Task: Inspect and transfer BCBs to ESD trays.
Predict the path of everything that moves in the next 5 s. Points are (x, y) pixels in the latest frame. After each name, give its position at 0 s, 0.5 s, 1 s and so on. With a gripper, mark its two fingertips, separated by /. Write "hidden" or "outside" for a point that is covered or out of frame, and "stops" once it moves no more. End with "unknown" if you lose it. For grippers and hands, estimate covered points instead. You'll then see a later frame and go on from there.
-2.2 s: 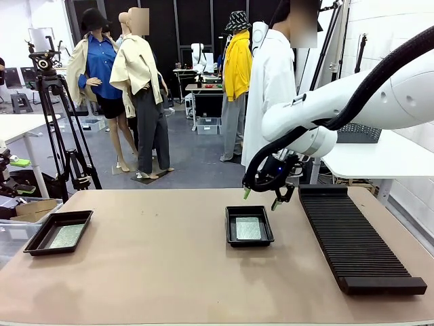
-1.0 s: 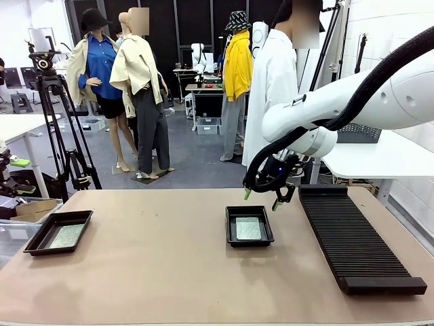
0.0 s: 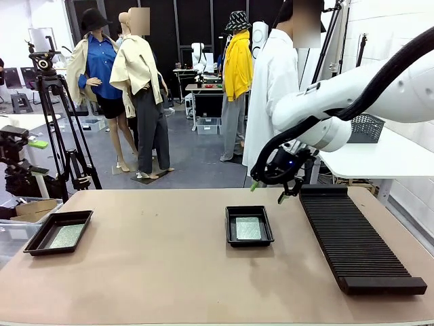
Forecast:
robot's left gripper: (48, 148)/(49, 172) (82, 137)/(77, 161) (122, 137)/(108, 160) (154, 147)/(134, 165) (185, 161)/(161, 174) (208, 176)/(181, 185) (218, 184)/(192, 192) (231, 196)/(206, 203) (236, 202)/(212, 209) (241, 208)/(216, 215) (242, 212)/(218, 220)
robot's right gripper: (279, 202)/(254, 190) (298, 198)/(275, 182) (318, 198)/(299, 179) (338, 199)/(325, 177) (348, 199)/(340, 175) (354, 198)/(350, 173) stops

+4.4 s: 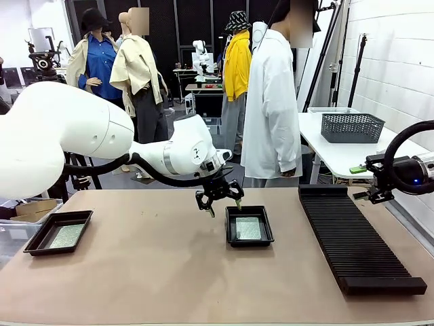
black tray with circuit board: (249, 226) (249, 226) (249, 226) (249, 226) (249, 226) (249, 226) (249, 226) (247, 227) (247, 227) (236, 228) (221, 229)
robot's left gripper: (240, 208)/(215, 215) (242, 211)/(218, 219) (243, 215)/(219, 222) (242, 215)/(218, 223) (242, 215)/(218, 222) (240, 217)/(220, 223) (233, 221)/(225, 223) (229, 223)/(228, 223) (229, 223)/(228, 223) (229, 222)/(228, 223) (209, 220)/(209, 220)

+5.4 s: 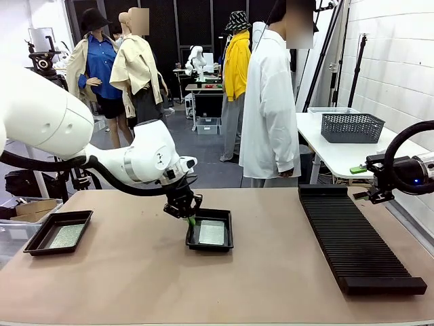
black tray with circuit board: (210, 230) (183, 231) (160, 232) (139, 234) (119, 235) (113, 236) stops
robot's left gripper: (193, 224)/(192, 224) (167, 222)/(166, 222) (141, 230)/(140, 230) (118, 231)/(117, 231) (101, 231)/(100, 231) (98, 231)/(97, 232) (100, 229)/(96, 230) (106, 217)/(89, 221) (107, 214)/(80, 221) stops

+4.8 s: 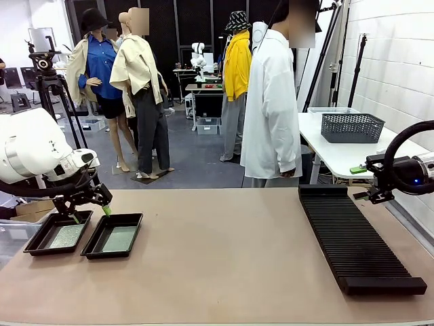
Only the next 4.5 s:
robot's left gripper: (107, 214)/(81, 221) (107, 214)/(81, 221) (107, 214)/(81, 221) (104, 207)/(77, 216) (81, 185)/(58, 199) (55, 175)/(39, 195) (26, 160)/(21, 185) (22, 158)/(24, 185) (21, 159)/(24, 186) (27, 162)/(27, 189)

